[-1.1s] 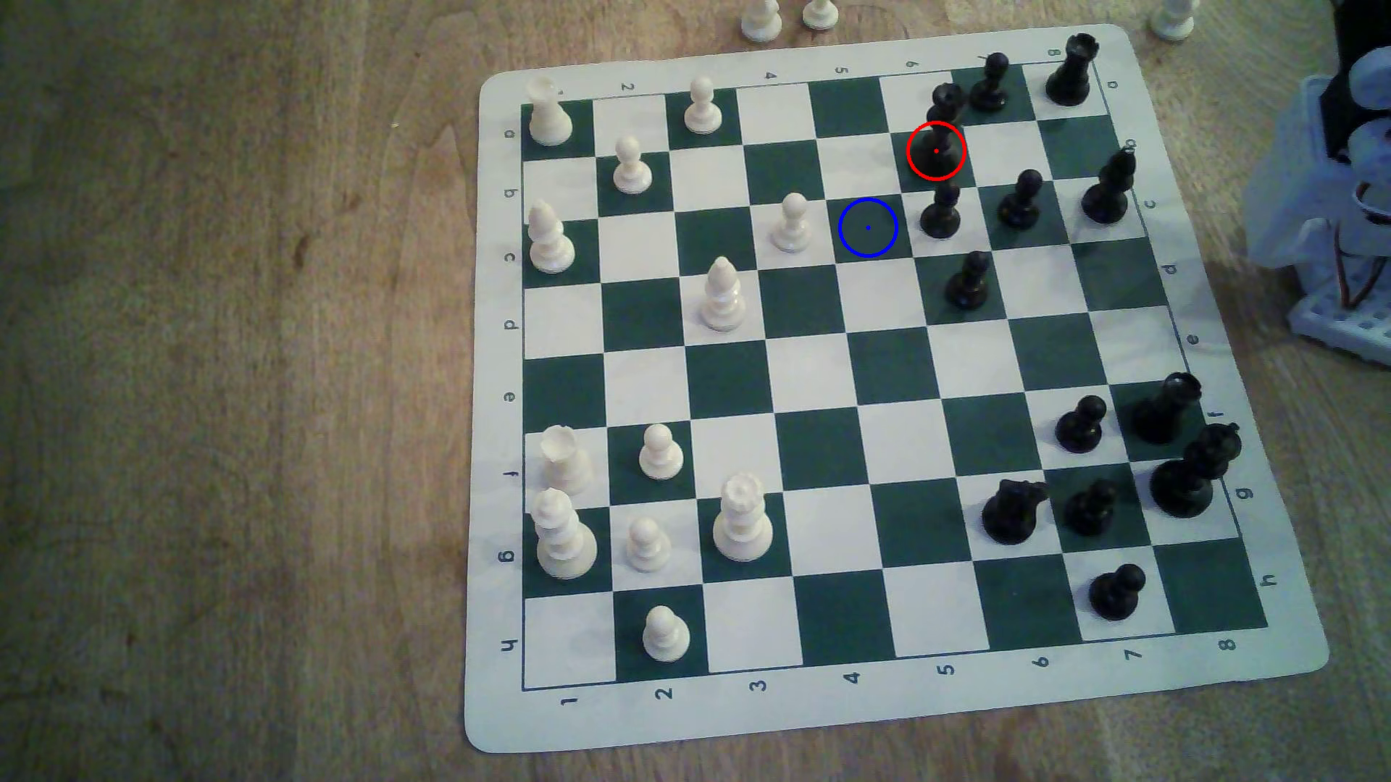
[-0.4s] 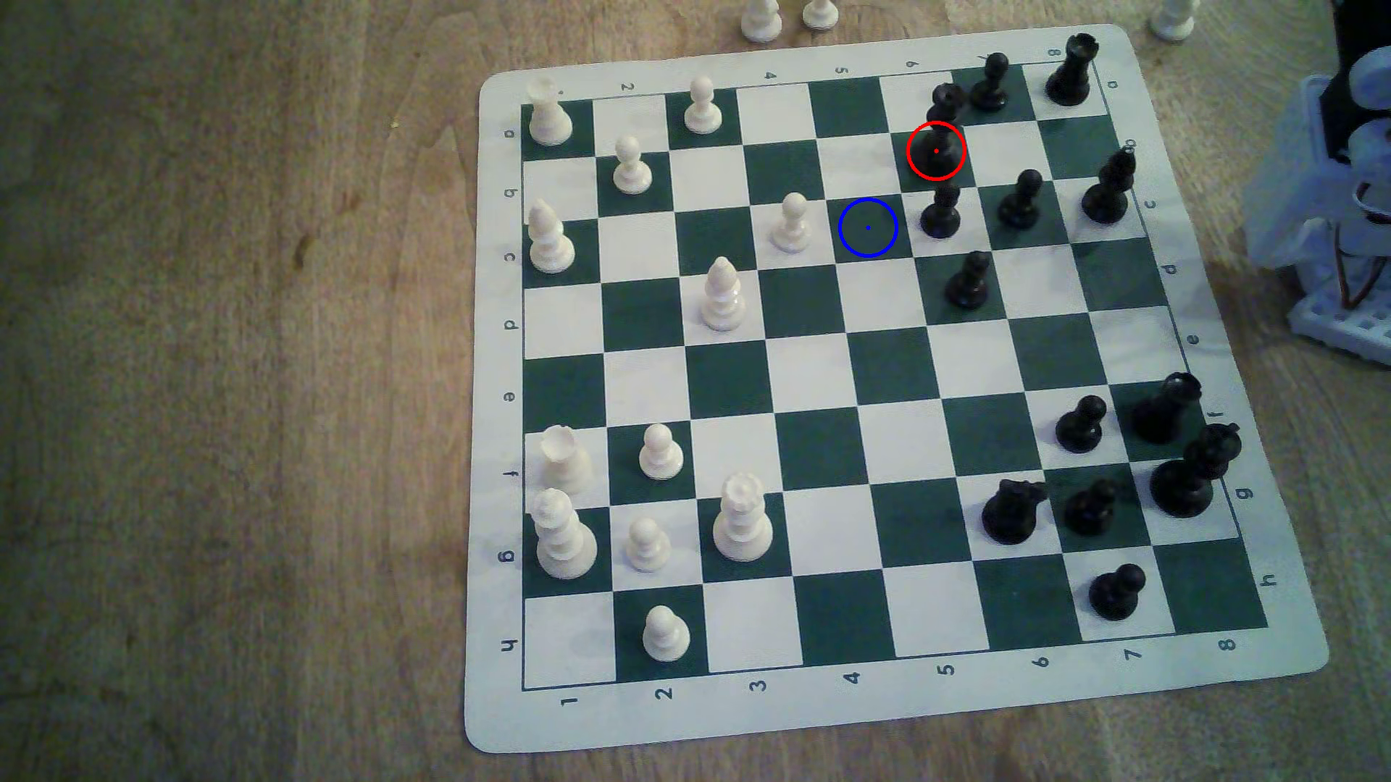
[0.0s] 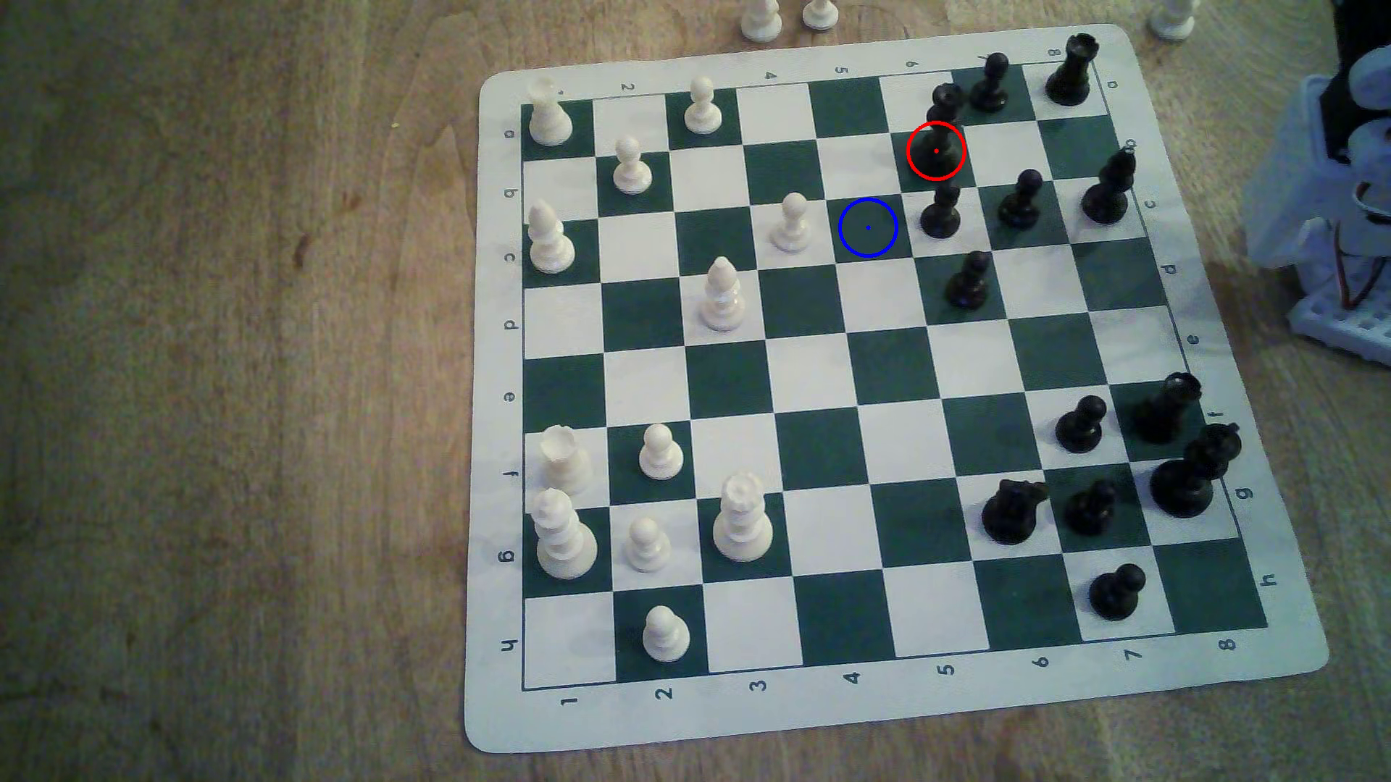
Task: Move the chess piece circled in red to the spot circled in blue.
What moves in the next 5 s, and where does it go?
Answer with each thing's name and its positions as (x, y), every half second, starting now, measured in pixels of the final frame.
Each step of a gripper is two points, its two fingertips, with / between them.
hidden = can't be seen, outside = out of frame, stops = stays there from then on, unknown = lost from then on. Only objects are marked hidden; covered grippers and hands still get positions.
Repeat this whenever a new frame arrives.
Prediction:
black chess queen: (939, 132) (939, 132) (939, 132) (939, 132) (939, 132) (939, 132) (939, 132) (939, 132) (926, 127) (893, 113) (877, 184)
gripper: outside outside outside (969, 59)/(965, 77) (948, 66)/(943, 89) (941, 84)/(935, 107) (930, 93)/(923, 116) (934, 101)/(931, 114) (943, 100)/(940, 111) (900, 89)/(897, 101) (870, 166)/(868, 178)

